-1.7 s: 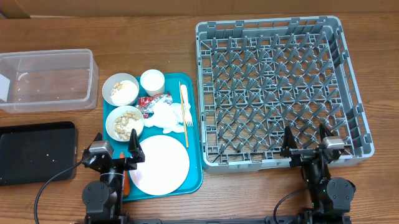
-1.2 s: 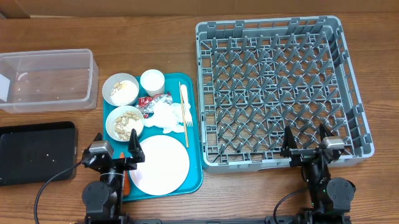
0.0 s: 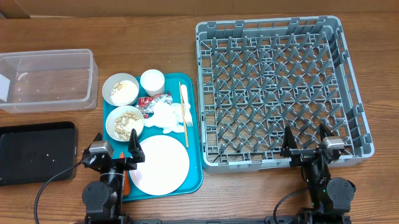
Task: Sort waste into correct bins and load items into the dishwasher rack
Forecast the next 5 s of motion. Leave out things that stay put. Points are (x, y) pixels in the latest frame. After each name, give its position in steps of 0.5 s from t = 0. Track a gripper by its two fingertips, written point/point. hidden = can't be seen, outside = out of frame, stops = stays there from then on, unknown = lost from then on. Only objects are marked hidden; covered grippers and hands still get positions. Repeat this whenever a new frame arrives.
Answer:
robot's left gripper: (101, 134)/(133, 130) (109, 132)/(138, 130) (139, 129)/(161, 142) (113, 128)/(147, 136) (109, 127)/(143, 122) (120, 122)/(156, 119) (129, 122)/(161, 119) (131, 120)/(158, 115) (136, 123)/(159, 120) (137, 122)/(158, 122) (136, 123)/(151, 122)

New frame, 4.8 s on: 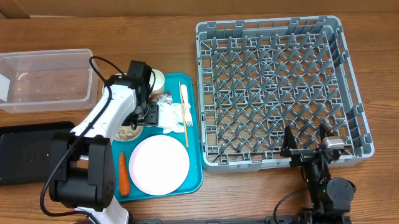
white bowl: (125, 123) (125, 123) (125, 123) (125, 123) (125, 123) (124, 123) (123, 125) (122, 125) (108, 125) (77, 131) (60, 139)
robot's left gripper: (134, 123)/(152, 122) (137, 123)/(149, 123) (136, 124)/(149, 124) (139, 124)/(149, 124) (137, 125)/(146, 125) (138, 127)/(143, 127) (141, 127)/(141, 127) (140, 130)/(140, 130) (133, 116)/(133, 116) (91, 120)/(91, 120) (66, 124)/(66, 124)

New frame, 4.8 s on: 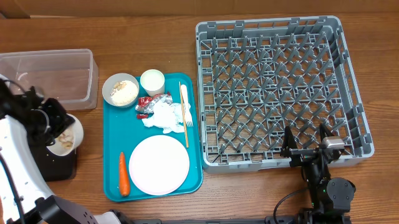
white bowl: (63, 135) (55, 144) (48, 140) (43, 139) (35, 137) (24, 142) (22, 139) (22, 138) (20, 136) (23, 129) (29, 127)
robot's left gripper: (73, 120)/(73, 120) (57, 130)/(57, 130) (47, 128)/(47, 128) (39, 131)/(39, 131) (28, 130)/(27, 130) (19, 139)/(19, 139) (15, 136)/(15, 136) (14, 136)/(14, 136) (12, 135)/(12, 135) (18, 128)/(17, 128) (26, 122)/(26, 122)

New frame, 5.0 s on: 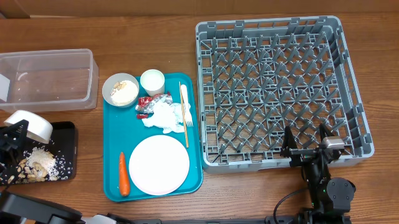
white bowl: (29, 127) (23, 123) (36, 128) (56, 122) (108, 118) (112, 121) (121, 121) (118, 124) (120, 128) stops
robot's left gripper: (26, 122)/(26, 122) (15, 120)/(15, 120) (26, 127)/(26, 127) (51, 110)/(51, 110) (123, 109)/(123, 109) (130, 116)/(130, 115) (138, 116)/(138, 116) (134, 116)/(134, 116) (132, 118)/(136, 117) (124, 93)/(141, 88) (125, 96)/(138, 95)

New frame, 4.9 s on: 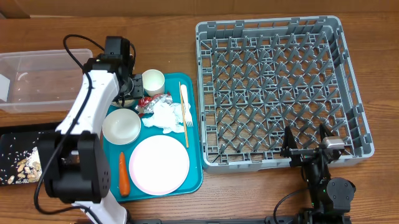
light grey bowl: (121, 90) (121, 90) (121, 90) (121, 90) (121, 90) (121, 90) (120, 91) (118, 93) (115, 96) (114, 94) (93, 97)
robot's left gripper: (124, 95)/(138, 93) (127, 97)/(140, 97) (125, 95)/(138, 96) (124, 95)/(136, 97) (126, 99)/(136, 100) (126, 99)/(135, 100) (128, 101)/(135, 102) (131, 101)/(133, 102) (132, 101)/(132, 101) (128, 93)/(128, 93) (127, 78)/(128, 78)

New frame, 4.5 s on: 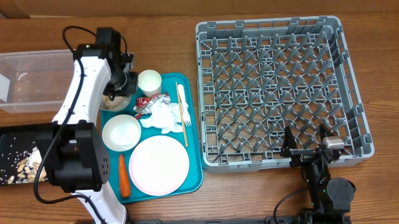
light grey bowl: (114, 94) (93, 97) (71, 99) (44, 111) (39, 125) (47, 133) (42, 135) (38, 134) (34, 131) (31, 129) (30, 127)
robot's left gripper: (128, 93)/(128, 93) (127, 78)/(128, 78) (99, 78)/(100, 78) (40, 96)/(41, 96) (42, 115)/(43, 115) (51, 120)/(51, 120) (37, 126)/(37, 126) (28, 132)/(28, 132) (25, 132)/(25, 132) (23, 130)/(23, 130) (22, 129)/(22, 128)

